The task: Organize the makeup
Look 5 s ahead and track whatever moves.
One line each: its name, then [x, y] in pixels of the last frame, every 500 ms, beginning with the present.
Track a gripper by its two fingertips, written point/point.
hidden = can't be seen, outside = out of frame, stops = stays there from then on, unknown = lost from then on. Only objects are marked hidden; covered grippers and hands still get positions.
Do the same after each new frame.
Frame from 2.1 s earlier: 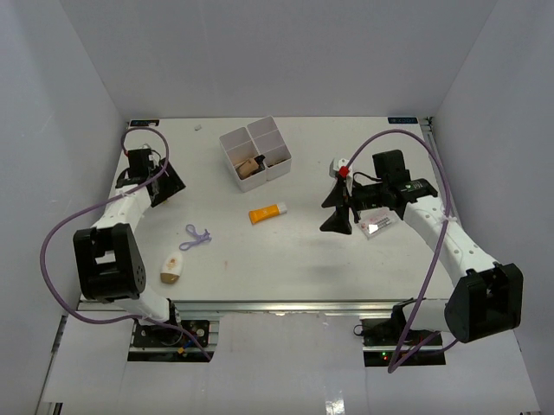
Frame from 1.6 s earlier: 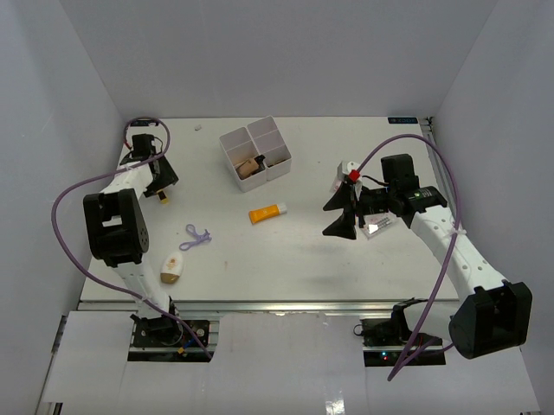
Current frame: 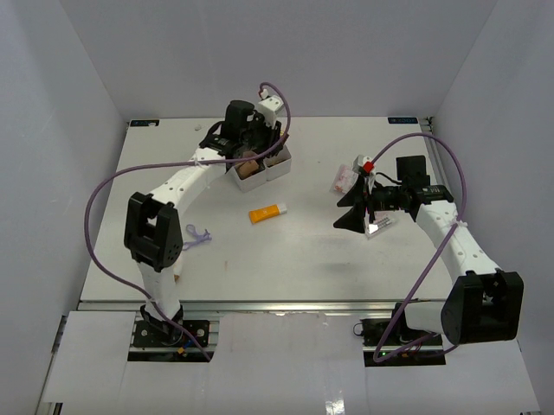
gold and black lipstick: [279, 141] [278, 156] [278, 157] hidden [277, 162] hidden hidden hidden hidden hidden [277, 162]
orange tube with white cap: [267, 213] [267, 213] [267, 213] [267, 213] [267, 213] [267, 213] [267, 213] [268, 213] [279, 211] [290, 209] [299, 208]
robot's left gripper: [277, 143]/[282, 147] [277, 151]/[282, 156] [273, 151]/[278, 156] [272, 151]/[282, 160] [270, 142]/[283, 151] [230, 186]/[255, 201] [210, 207]/[236, 219] [209, 210]/[234, 220] [213, 212]/[238, 222] [236, 220]/[256, 223] [266, 201]/[282, 193]
robot's right gripper: [333, 224]/[337, 204] [333, 224]/[336, 204] [332, 224]/[336, 205] [332, 224]/[336, 205] [332, 235]/[332, 214] [308, 256]/[299, 229] [274, 215]/[267, 191] [274, 222]/[270, 201] [272, 216]/[271, 207] [284, 219]/[284, 210] [305, 218]/[306, 208]

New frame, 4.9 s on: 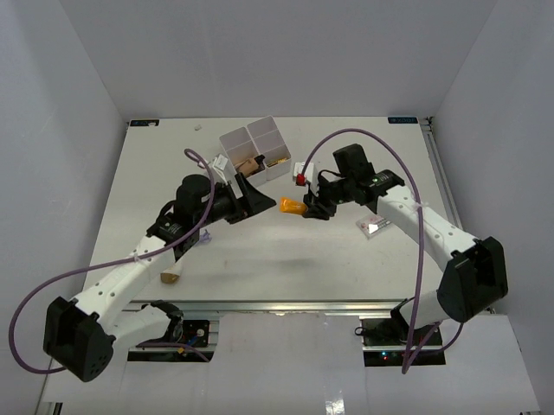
orange tube with white cap: [298, 207] [300, 208] [300, 208] [299, 208] [297, 184] [278, 143] [265, 142] [262, 146] stops
robot's left gripper: [258, 208]/[275, 202] [277, 207]/[292, 199] [289, 206]/[295, 203] [292, 205]/[293, 205] [290, 174]/[291, 174] [274, 135]/[276, 135] [262, 133]/[264, 133] [255, 136]/[265, 138] [247, 132]/[271, 136] [208, 172]/[235, 172] [200, 220]/[225, 216]
robot's right gripper: [302, 215]/[303, 206] [304, 214]/[306, 204] [303, 215]/[305, 205] [302, 220]/[306, 201] [318, 217]/[325, 195] [323, 225]/[329, 201] [323, 227]/[329, 203] [324, 226]/[330, 202] [325, 231]/[330, 206] [309, 251]/[307, 225] [289, 242]/[290, 220]

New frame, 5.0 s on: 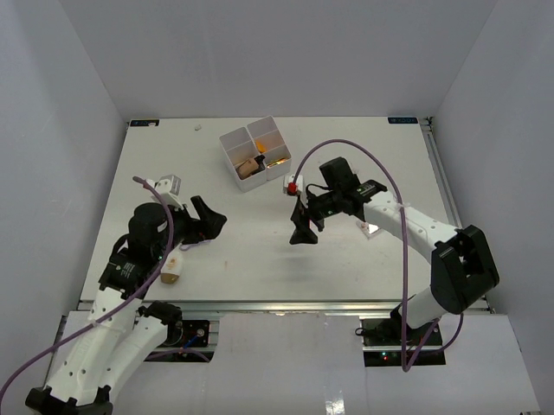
white bottle with tan cap: [171, 268] [171, 268] [171, 268] [171, 268] [172, 269] [176, 270] [178, 272] [180, 274] [180, 274] [183, 272] [202, 257]
robot's left gripper: [200, 220]/[225, 216] [191, 251]/[217, 237] [168, 260]/[195, 245] [162, 268]/[190, 259] [164, 264]/[191, 254] [168, 267]/[192, 258] [172, 271]/[197, 259] [170, 270]/[196, 257] [164, 269]/[191, 256] [172, 278]/[197, 266] [182, 279]/[201, 269]
robot's right gripper: [289, 242]/[290, 220] [297, 232]/[298, 209] [309, 242]/[308, 218] [317, 236]/[318, 211] [320, 234]/[321, 210] stops

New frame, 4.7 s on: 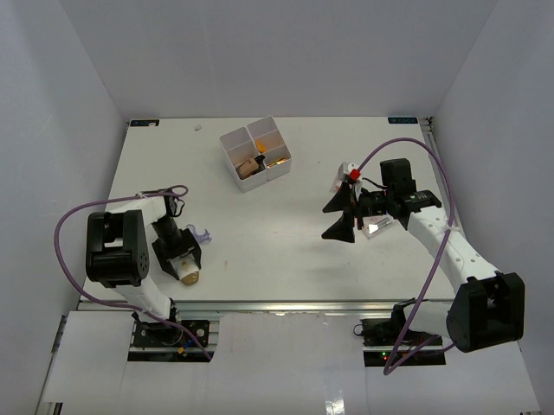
white bottle with tan cap: [185, 270] [213, 248] [241, 227] [287, 205] [296, 205] [296, 209] [306, 209] [308, 207] stops
robot's left gripper: [179, 278]/[199, 268] [186, 275]/[205, 264] [231, 234]/[248, 226] [290, 202]/[306, 196] [285, 213]/[298, 218] [293, 208]/[306, 219] [302, 207]/[314, 220] [301, 206]/[315, 218] [300, 206]/[314, 217] [301, 209]/[316, 223] [297, 206]/[313, 221]
robot's right gripper: [321, 234]/[323, 210] [322, 234]/[324, 211] [322, 238]/[322, 214] [314, 226]/[318, 205] [316, 192]/[325, 179] [305, 200]/[318, 189] [298, 203]/[312, 194] [298, 205]/[305, 201] [299, 205]/[305, 202] [301, 207]/[304, 204] [303, 198]/[306, 195]

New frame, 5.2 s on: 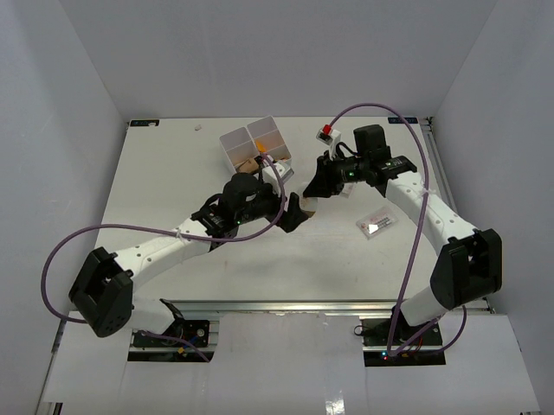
white bottle with tan cap: [309, 201] [298, 172] [283, 135] [278, 127] [274, 129] [270, 132] [270, 143] stops
robot's left gripper: [288, 198]/[308, 215] [256, 194]/[280, 205] [230, 211]/[255, 217] [220, 224]/[245, 227] [220, 229]/[245, 230] [222, 231]/[246, 232] [223, 233]/[247, 235] [221, 235]/[247, 231] [193, 228]/[205, 213] [176, 234]/[185, 222] [181, 236]/[185, 231]
robot's right gripper: [303, 193]/[306, 190] [294, 165]/[297, 162] [280, 130]/[283, 127] [276, 119]/[279, 115] [266, 119]/[269, 114] [267, 129]/[270, 124] [267, 142]/[273, 126] [289, 178]/[291, 155] [319, 228]/[319, 208] [326, 232]/[326, 209] [327, 232]/[328, 210]

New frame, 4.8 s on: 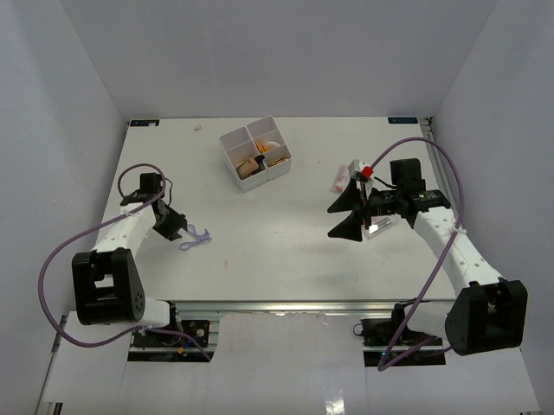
purple eyelash curler: [196, 238] [198, 237] [199, 236] [198, 235] [198, 235] [200, 234] [208, 230] [229, 225] [256, 227] [276, 227] [283, 224]
robot's left gripper: [180, 235]/[184, 230] [183, 238]/[189, 232] [186, 234]/[192, 226] [187, 233]/[198, 222] [191, 228]/[201, 218] [196, 226]/[202, 220] [204, 220]/[209, 216] [224, 214]/[229, 210] [256, 212]/[261, 209] [276, 212]/[282, 210] [285, 209]/[290, 207]
robot's right gripper: [327, 232]/[327, 210] [328, 231]/[329, 208] [328, 230]/[328, 208] [327, 230]/[328, 209] [327, 230]/[328, 209] [327, 230]/[328, 209] [327, 230]/[328, 209] [325, 232]/[326, 212] [307, 230]/[309, 218] [294, 216]/[296, 206] [286, 219]/[290, 213]

